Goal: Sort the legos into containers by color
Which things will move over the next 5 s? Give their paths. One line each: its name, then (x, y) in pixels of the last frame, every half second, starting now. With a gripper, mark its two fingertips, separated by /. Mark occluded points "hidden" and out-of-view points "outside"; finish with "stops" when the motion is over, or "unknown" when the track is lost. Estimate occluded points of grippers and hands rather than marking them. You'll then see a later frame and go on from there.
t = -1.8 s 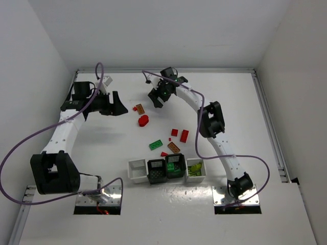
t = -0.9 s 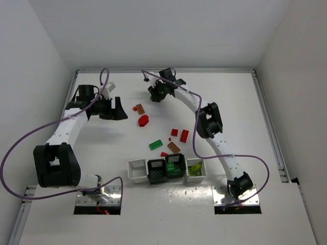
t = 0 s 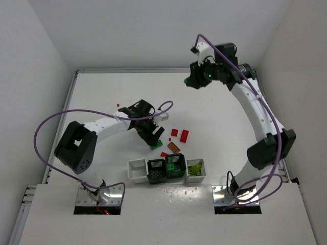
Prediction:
small green brick: (188, 81) (202, 122) (205, 139) (187, 150) (176, 163) (177, 166) (178, 167) stops
flat green brick: (156, 145) hidden (153, 139) (136, 117) (128, 101) (123, 99) (134, 111) (166, 142) (175, 162) (176, 165) (176, 165)
robot's left gripper: (149, 136)/(157, 145) (152, 143)/(159, 151) (153, 138)/(157, 142) (135, 116)/(139, 117) (127, 102)/(131, 103) (122, 98)/(126, 100) (130, 109)/(133, 113) (167, 143)/(167, 149) (173, 161)/(171, 167) (176, 153)/(175, 165) (132, 96)/(144, 102)
robot's right gripper: (188, 84)/(192, 81) (204, 125)/(206, 120) (207, 143)/(208, 137) (189, 154)/(188, 148) (178, 163)/(177, 157) (176, 162)/(175, 152) (187, 117)/(191, 114) (196, 101)/(203, 102) (196, 106)/(203, 106) (198, 113)/(204, 111) (179, 134)/(184, 127)

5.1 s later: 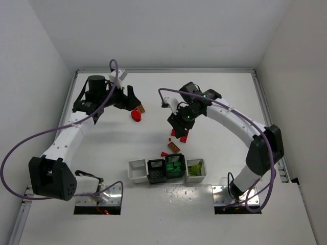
long brown brick: (174, 148) (174, 148) (174, 148) (174, 148) hidden hidden hidden (158, 133) (157, 138) (158, 141) (158, 145)
robot's left gripper: (129, 98)/(141, 102) (127, 100)/(139, 103) (125, 102)/(137, 104) (121, 107)/(132, 108) (120, 106)/(132, 107) (124, 107)/(135, 108) (135, 93)/(146, 95) (136, 105)/(147, 107) (136, 107)/(148, 109) (136, 109)/(147, 111) (142, 104)/(147, 105)
robot's right gripper: (177, 136)/(181, 129) (171, 144)/(177, 137) (171, 148)/(177, 140) (172, 150)/(178, 142) (174, 147)/(177, 143) (169, 137)/(172, 132) (164, 126)/(166, 121) (159, 138)/(159, 132) (158, 142)/(158, 136) (159, 144)/(158, 138) (158, 148)/(157, 142)

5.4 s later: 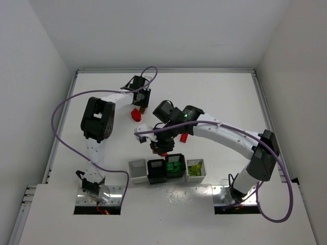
long brown brick: (157, 150) (157, 156) (155, 166) (156, 173) stops
flat brown brick: (143, 109) (142, 109) (135, 99) (129, 109) (135, 129) (149, 150) (160, 164) (157, 171) stops
robot's left gripper: (143, 105)/(148, 106) (143, 104)/(147, 105) (135, 94)/(140, 94) (129, 102)/(134, 102) (135, 121)/(139, 121) (158, 145)/(159, 149) (165, 159)/(165, 164) (163, 150)/(165, 164) (136, 101)/(151, 109) (117, 106)/(134, 107) (114, 107)/(131, 106)
robot's right gripper: (158, 153)/(157, 147) (159, 158)/(156, 152) (159, 167)/(156, 162) (154, 170)/(148, 156) (170, 139)/(173, 122) (193, 134)/(204, 123) (190, 119)/(204, 112) (191, 123)/(203, 116) (188, 129)/(200, 124) (180, 136)/(193, 132) (184, 137)/(190, 135)

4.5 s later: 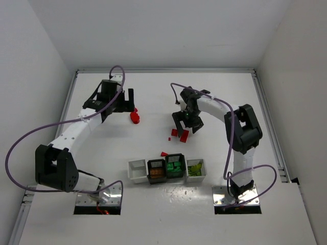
rounded red piece: (135, 118) (135, 118) (135, 118) hidden hidden (135, 116) (135, 117) (136, 115) (137, 112) (136, 123) (139, 142)
long red brick: (184, 136) (186, 134) (178, 130) (147, 139) (137, 146) (133, 153) (132, 157) (132, 162) (138, 172) stops
tiny notched red piece: (135, 110) (135, 110) (135, 110) hidden hidden (141, 90) stops
robot's left gripper: (117, 106)/(134, 106) (114, 107)/(131, 106) (123, 112)/(139, 111) (130, 117)/(146, 117) (132, 120)/(141, 120) (132, 118)/(139, 118) (133, 119)/(140, 119) (134, 118)/(140, 117) (134, 115)/(140, 116) (131, 121)/(136, 125) (138, 147)/(138, 155)
robot's right gripper: (180, 136)/(193, 133) (184, 136)/(190, 135) (178, 119)/(182, 116) (145, 135)/(146, 129) (138, 150)/(137, 144) (135, 157)/(133, 152) (132, 160)/(130, 154) (130, 164)/(128, 158) (136, 173)/(132, 153) (154, 116)/(168, 100) (189, 107)/(207, 101)

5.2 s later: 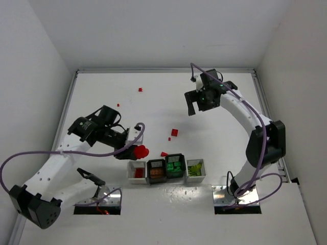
rounded red piece: (141, 152) (140, 160) (139, 167) (137, 173) stops
square red brick: (175, 133) (175, 133) (175, 133) (175, 133) (175, 133) hidden (175, 133) hidden (152, 140) (137, 162) hidden
robot's left gripper: (139, 151)/(138, 159) (135, 163)/(132, 171) (135, 160)/(132, 169) (138, 143)/(137, 159) (126, 116)/(138, 124) (117, 102)/(130, 105) (117, 103)/(130, 106) (114, 106)/(128, 108) (115, 113)/(129, 114) (118, 123)/(131, 123) (119, 122)/(132, 122)
robot's right gripper: (189, 114)/(206, 108) (185, 110)/(201, 105) (183, 112)/(198, 106) (183, 116)/(195, 109) (173, 135)/(184, 125) (174, 137)/(182, 125) (174, 137)/(177, 129) (176, 136)/(177, 131) (148, 142)/(147, 137) (137, 168)/(134, 163) (141, 172)/(134, 158)

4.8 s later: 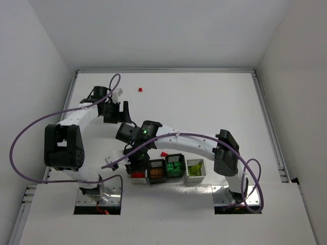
red wedge piece: (164, 154) (164, 154) (164, 154) (164, 154) (164, 154) (161, 149) (154, 141) (147, 130) stops
robot's left gripper: (118, 122)/(131, 122) (126, 123)/(136, 124) (154, 135)/(162, 139) (159, 147)/(167, 154) (161, 149)/(168, 154) (162, 149)/(167, 153) (151, 135)/(157, 138) (145, 124)/(150, 127) (144, 120)/(152, 125) (145, 126)/(152, 132) (146, 129)/(148, 131)
robot's right gripper: (141, 171)/(136, 162) (133, 155)/(132, 138) (169, 89)/(186, 79) (197, 82)/(217, 77) (199, 84)/(219, 79) (199, 84)/(218, 79) (197, 88)/(216, 83) (196, 91)/(214, 86) (195, 93)/(213, 87) stops

